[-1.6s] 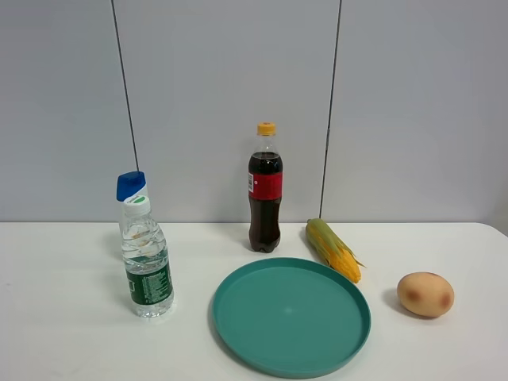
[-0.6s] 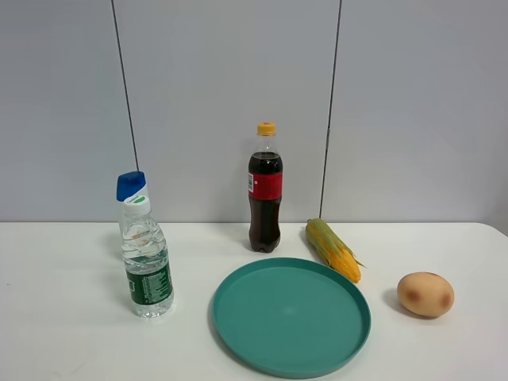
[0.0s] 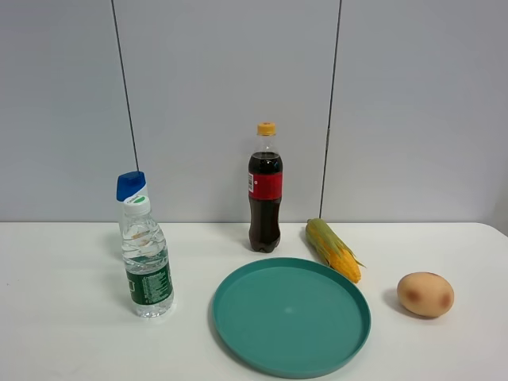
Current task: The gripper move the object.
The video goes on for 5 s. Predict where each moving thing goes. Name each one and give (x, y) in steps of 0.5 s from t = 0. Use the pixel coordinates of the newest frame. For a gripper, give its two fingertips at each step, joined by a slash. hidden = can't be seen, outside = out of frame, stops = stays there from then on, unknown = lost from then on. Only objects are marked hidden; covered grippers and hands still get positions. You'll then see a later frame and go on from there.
black robot gripper: outside outside outside (304, 202)/(358, 206) (244, 217)/(284, 230) (182, 229)/(213, 247) (134, 240)/(164, 259) (121, 259)/(151, 277) (116, 267)/(145, 282) (111, 276)/(140, 288) (110, 280)/(146, 286)

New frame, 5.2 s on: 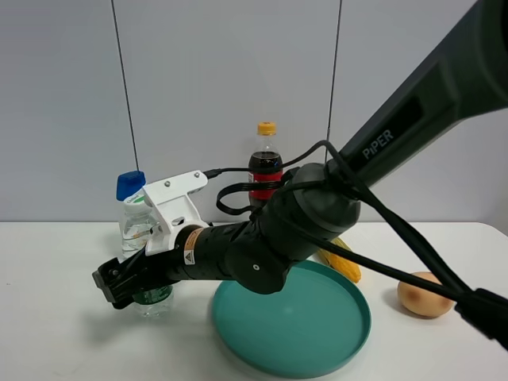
clear water bottle with green label: (146, 259) (146, 259) (147, 260) (154, 220) (179, 145) (241, 104) (374, 49) (467, 70) (445, 145) (402, 198) (391, 202)
black robot gripper: (110, 278)/(149, 282) (111, 275)/(151, 278) (120, 271)/(157, 271) (128, 226)/(166, 222) (145, 151)/(190, 139) (199, 113)/(253, 93) (328, 58)/(384, 38) (426, 78)/(476, 60) (415, 146)/(454, 148) (380, 192)/(406, 198) (370, 199)/(395, 203)

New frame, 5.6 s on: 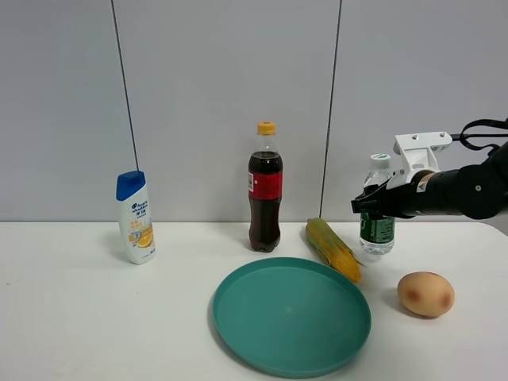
clear water bottle with green label: (378, 206) (375, 211) (373, 214) stops
black robot gripper: (357, 207)/(383, 210) (354, 208)/(380, 212) (353, 209)/(379, 213) (352, 196)/(370, 204) (341, 190)/(356, 202) (337, 155)/(355, 168) (342, 109)/(363, 121) outside outside outside outside

